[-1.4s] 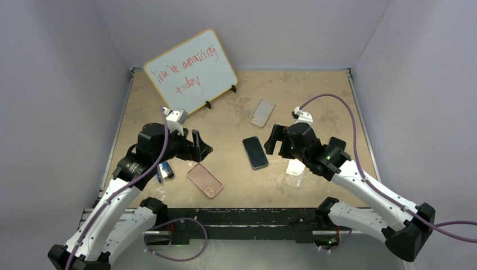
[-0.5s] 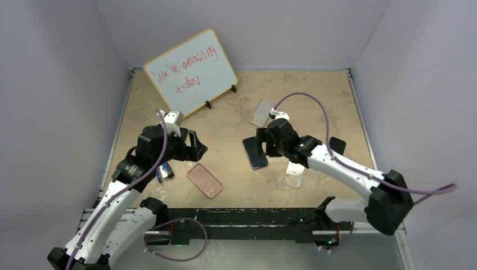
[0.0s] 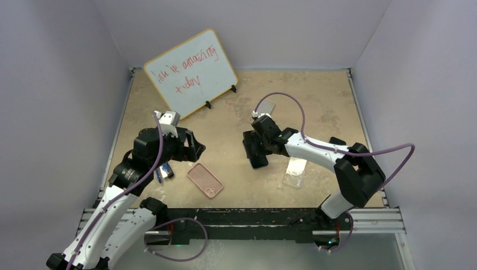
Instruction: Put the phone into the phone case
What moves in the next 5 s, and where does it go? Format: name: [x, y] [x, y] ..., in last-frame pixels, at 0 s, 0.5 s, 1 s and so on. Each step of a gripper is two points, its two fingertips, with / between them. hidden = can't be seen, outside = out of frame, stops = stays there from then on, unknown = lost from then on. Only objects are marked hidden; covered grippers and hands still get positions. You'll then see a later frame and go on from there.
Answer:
black phone: [255, 153] [255, 153] [255, 153] [257, 154] [258, 156] [259, 157] [260, 158] stops
pink phone case: [205, 180] [205, 180] [205, 180] [205, 180] [205, 180] [205, 180] [206, 180] [208, 180] [213, 180] [222, 171] [229, 164]
robot's left gripper: [184, 142]/[204, 146] [184, 142]/[204, 146] [183, 142]/[204, 145] [194, 158]/[211, 156] [192, 176]/[201, 170] [188, 180]/[193, 176] [190, 181]/[195, 177] [192, 180]/[195, 178] [199, 178]/[200, 178] [213, 164]/[213, 164] [217, 160]/[221, 158]
robot's right gripper: [248, 154]/[268, 150] [247, 156]/[265, 152] [247, 155]/[264, 152] [251, 156]/[266, 154] [252, 158]/[267, 157] [252, 158]/[267, 157] [253, 159]/[268, 158] [255, 161]/[269, 160] [256, 162]/[271, 161] [255, 163]/[270, 161] [252, 162]/[266, 161]

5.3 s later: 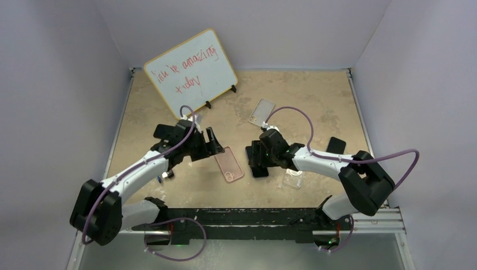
black phone: [257, 161] [257, 160] [257, 158] [257, 158] [256, 158] [258, 160] [259, 164] [251, 165] [236, 163] [229, 164] [227, 164]
robot's left gripper: [209, 155]/[224, 150] [209, 152]/[222, 149] [206, 157]/[219, 152] [202, 159]/[216, 155] [202, 159]/[215, 155] [201, 160]/[214, 156] [202, 161]/[214, 157] [205, 167]/[216, 162] stops
robot's right gripper: [250, 163]/[264, 162] [245, 161]/[259, 161] [246, 160]/[259, 160] [252, 160]/[266, 158] [249, 162]/[265, 158] [250, 162]/[264, 158] [254, 168]/[269, 164] [243, 169]/[258, 164] [230, 166]/[244, 161] [221, 168]/[235, 164] [220, 168]/[234, 163]

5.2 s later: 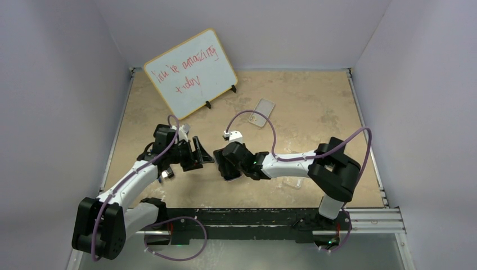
robot's left gripper: [203, 165]/[213, 160] [204, 166]/[214, 160] [206, 166]/[214, 162] [215, 172]/[221, 169] [215, 169]/[218, 167] [215, 172]/[218, 170] [219, 169]/[219, 169] [213, 160]/[217, 157] [215, 165]/[217, 164] stops
robot's right gripper: [221, 167]/[235, 163] [219, 167]/[236, 161] [229, 156]/[240, 153] [239, 166]/[246, 165] [232, 178]/[237, 177] [233, 179]/[238, 178] [231, 178]/[235, 178] [234, 170]/[238, 170] [230, 164]/[234, 164] [229, 163]/[233, 163] [226, 162]/[231, 163]

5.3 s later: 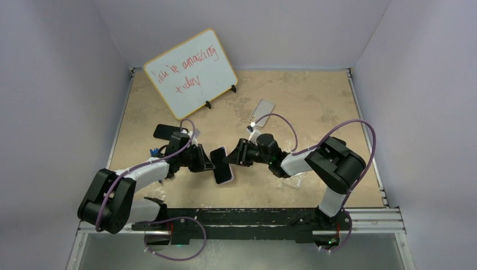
black phone: [221, 166] [221, 166] [221, 166] [226, 152] [228, 154] stops
pink phone case: [222, 166] [222, 166] [222, 166] [226, 153] [228, 154] stops
robot's left gripper: [214, 168]/[215, 167] [214, 168]/[215, 167] [214, 168]/[215, 168] [211, 154]/[221, 152] [215, 145]/[218, 149] [215, 144]/[214, 149] [215, 144]/[215, 145] [215, 142]/[216, 143] [214, 140]/[214, 143] [215, 140]/[214, 142] [216, 140]/[217, 140]
robot's right gripper: [223, 160]/[228, 161] [223, 162]/[227, 163] [225, 163]/[226, 163] [231, 150]/[231, 150] [235, 153]/[235, 153] [236, 153]/[236, 153] [236, 153]/[236, 153] stops

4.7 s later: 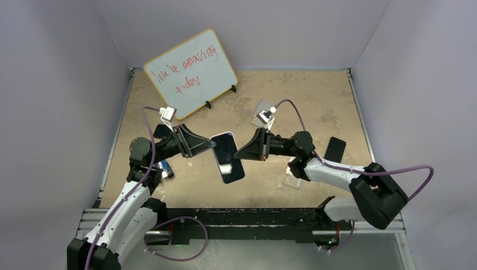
black phone: [227, 157] [227, 157] [224, 149] [224, 145] [224, 142] [224, 140] [224, 139] [224, 141] [225, 137] [225, 139] [224, 154]
pink phone case: [227, 157] [227, 157] [224, 149] [224, 145] [224, 142] [224, 140] [224, 139] [224, 141] [225, 137] [225, 139] [224, 154]
robot's left gripper: [215, 141]/[215, 142] [216, 140]/[217, 140] [216, 148]/[217, 148] [217, 150]/[217, 150] [217, 151]/[217, 151] [216, 155]/[217, 153] [217, 156]/[217, 156] [216, 157]/[218, 155] [217, 156]/[218, 154] [217, 155]/[217, 154] [211, 147]/[216, 146]
robot's right gripper: [233, 155]/[233, 155] [232, 155]/[232, 155] [230, 146]/[229, 146] [229, 143]/[229, 143] [229, 145]/[229, 145] [230, 139]/[230, 139] [230, 139]/[230, 139] [229, 140]/[229, 140] [230, 137]/[230, 137] [229, 138]/[229, 140] [228, 153]/[228, 153]

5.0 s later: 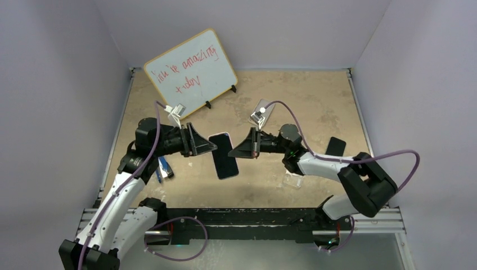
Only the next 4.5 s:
black phone: [224, 156] [232, 174] [232, 177] [232, 175] [235, 158] [233, 149] stops
pink phone case: [224, 156] [232, 174] [232, 177] [232, 175] [235, 158] [233, 149] stops
robot's left gripper: [211, 147]/[216, 146] [214, 154]/[218, 155] [221, 163]/[224, 164] [224, 165]/[225, 165] [224, 152]/[224, 151] [222, 144]/[221, 143] [222, 146]/[222, 144] [221, 147]/[221, 146] [220, 145]/[220, 144] [218, 144]/[218, 143]
robot's right gripper: [228, 154]/[228, 154] [237, 170]/[237, 170] [235, 173]/[235, 173] [233, 171]/[234, 170] [242, 155]/[247, 156] [250, 149]/[248, 152] [249, 148]/[249, 148] [248, 146]/[248, 148] [243, 153]/[244, 155] [243, 156]/[243, 156]

